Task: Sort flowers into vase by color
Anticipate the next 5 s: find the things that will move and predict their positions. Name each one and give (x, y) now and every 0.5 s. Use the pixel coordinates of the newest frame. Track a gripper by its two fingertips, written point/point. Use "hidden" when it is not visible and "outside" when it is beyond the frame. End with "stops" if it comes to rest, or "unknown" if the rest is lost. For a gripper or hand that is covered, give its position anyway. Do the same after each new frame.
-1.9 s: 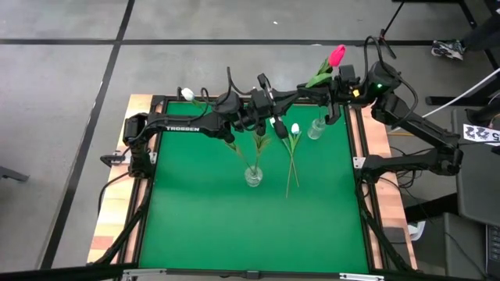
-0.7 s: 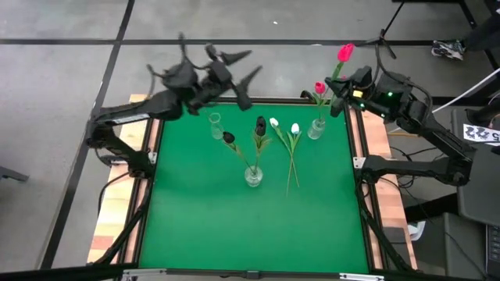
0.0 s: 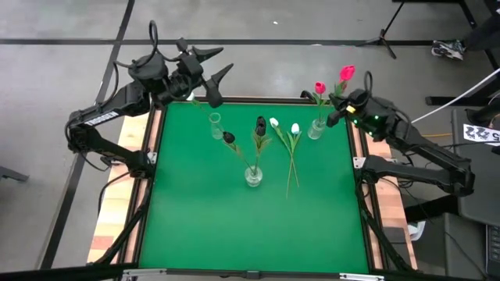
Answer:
pink tulip: (336, 94) (335, 95) (332, 99) (328, 104) (325, 106) stops
robot's left gripper: (223, 50)/(232, 64) (217, 40)/(227, 53) (216, 38)/(226, 51) (216, 38)/(226, 51) (216, 40)/(226, 53) (221, 57)/(228, 72) (207, 73)/(213, 89) (202, 73)/(209, 87) (200, 73)/(208, 87) (198, 73)/(206, 86) (196, 69)/(204, 81)
robot's right gripper: (331, 95)/(331, 95) (333, 90)/(333, 90) (332, 94)/(332, 94) (326, 101)/(326, 101) (322, 107)/(328, 103) (333, 97)/(341, 92) (309, 141)/(312, 137) (287, 154)/(291, 149) (287, 149)/(294, 143) (282, 150)/(289, 144) (285, 150)/(286, 150)

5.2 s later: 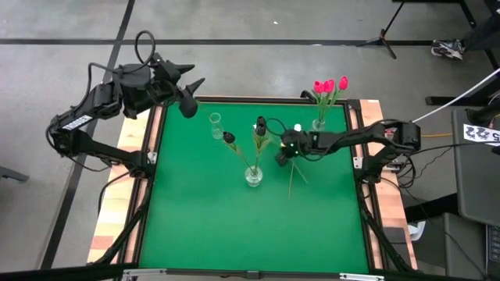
white tulip: (280, 149) (273, 104) (278, 61) (259, 74) (249, 81) (243, 86) (239, 82) (224, 67) (213, 73) (214, 90) (211, 97)
robot's left gripper: (194, 67)/(204, 79) (189, 64)/(198, 75) (213, 71)/(218, 83) (237, 75)/(239, 86) (243, 76)/(244, 87) (249, 80)/(249, 90) (248, 81)/(249, 86) (239, 73)/(240, 74) (222, 71)/(223, 72) (222, 86)/(223, 86) (217, 90)/(217, 90)
robot's right gripper: (281, 149)/(281, 149) (272, 109)/(272, 109) (277, 64)/(278, 64) (259, 78)/(260, 77) (251, 86)/(251, 85) (244, 94)/(244, 94) (244, 97)/(244, 94) (248, 98)/(251, 86) (294, 69)/(300, 57) (293, 74)/(299, 64) (292, 77)/(298, 66)

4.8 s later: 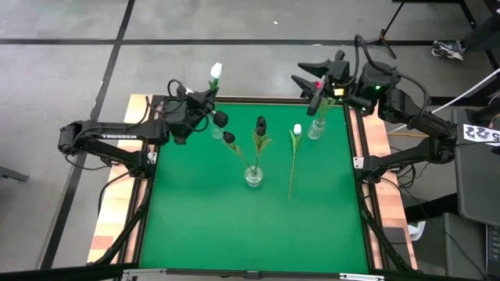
white tulip: (212, 94) (210, 100) (208, 104) (208, 104) (211, 109) (210, 110) (205, 107) (206, 109) (208, 113) (205, 117) (202, 119)
robot's left gripper: (218, 87)/(218, 87) (212, 88)/(212, 88) (212, 99)/(213, 99) (209, 97)/(209, 97) (217, 102)/(219, 103) (214, 103)/(222, 110) (206, 92)/(217, 100) (207, 94)/(217, 102) (210, 100)/(220, 108) (207, 103)/(217, 111) (198, 99)/(208, 108)
robot's right gripper: (292, 76)/(299, 65) (292, 77)/(298, 66) (292, 78)/(298, 67) (291, 79)/(297, 68) (291, 80)/(297, 69) (291, 82)/(297, 72) (301, 101)/(307, 93) (302, 112)/(310, 106) (299, 113)/(307, 107) (301, 114)/(309, 108) (303, 112)/(311, 106)

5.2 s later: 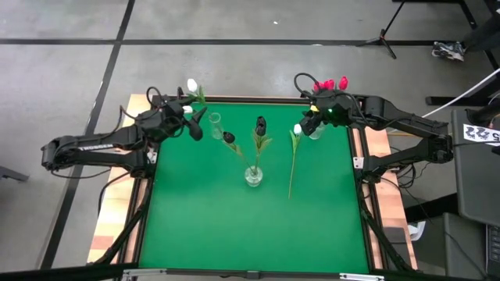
white tulip: (202, 119) (199, 116) (200, 112) (200, 109) stops
white tulip: (294, 157) (294, 157) (294, 157) (294, 157) (294, 157) (294, 157) (295, 153) (291, 144) (290, 109) (282, 82) (261, 87)
robot's left gripper: (198, 98)/(207, 108) (187, 90)/(197, 100) (169, 83)/(177, 92) (160, 82)/(168, 90) (162, 84)/(170, 91) (164, 86)/(172, 92) (165, 86)/(172, 93) (165, 86)/(172, 93) (172, 90)/(176, 97) (180, 95)/(177, 104) (199, 96)/(196, 104)
robot's right gripper: (303, 112)/(311, 106) (301, 113)/(310, 108) (297, 135)/(305, 131) (299, 146)/(308, 143) (290, 157)/(299, 155) (289, 154)/(297, 153) (294, 156)/(294, 156) (287, 149)/(287, 149) (285, 113)/(285, 113) (291, 75)/(291, 75) (254, 93)/(254, 93)

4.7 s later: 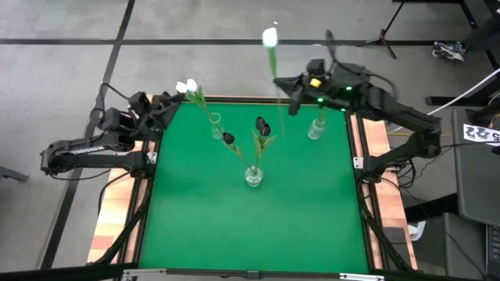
white tulip: (276, 78) (252, 94) (243, 97) (235, 100) (235, 100) (235, 100) (235, 100) (235, 100) (234, 101) (231, 101) (227, 97)
robot's left gripper: (186, 95)/(181, 104) (202, 95)/(199, 104) (212, 94)/(207, 105) (223, 97)/(219, 108) (223, 96)/(218, 107) (225, 95)/(221, 106) (229, 96)/(226, 107) (228, 95)/(225, 106) (228, 95)/(224, 106) (228, 96)/(224, 107) (229, 98)/(224, 110)
robot's right gripper: (276, 80)/(276, 80) (251, 97)/(251, 97) (242, 102)/(242, 102) (235, 104)/(235, 104) (235, 104)/(235, 104) (235, 104)/(235, 104) (235, 104)/(235, 104) (235, 104)/(235, 104) (235, 105)/(235, 105) (229, 110)/(229, 110) (228, 100)/(228, 100)

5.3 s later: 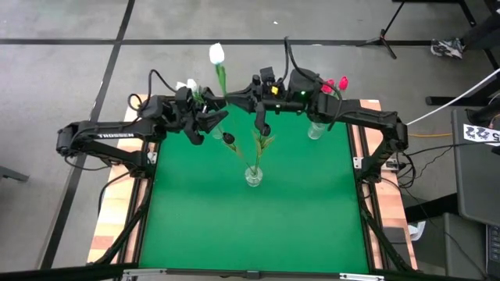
white tulip: (226, 94) (224, 94) (225, 95) (221, 92) (201, 80) (199, 82) (196, 86) (204, 91) (208, 97) (205, 103) (205, 105)
robot's left gripper: (231, 100)/(227, 112) (234, 101)/(231, 112) (233, 106)/(233, 108) (233, 106)/(233, 106) (207, 84)/(207, 84) (205, 82)/(205, 82) (200, 86)/(200, 86) (210, 90)/(210, 90) (212, 97)/(212, 97) (209, 97)/(214, 101) (208, 96)/(218, 105)
robot's right gripper: (225, 97)/(225, 97) (224, 97)/(224, 97) (224, 98)/(224, 98) (225, 106)/(226, 101) (274, 81)/(274, 70) (284, 82)/(288, 73) (283, 84)/(287, 74) (284, 87)/(288, 78) (285, 90)/(289, 81) stops

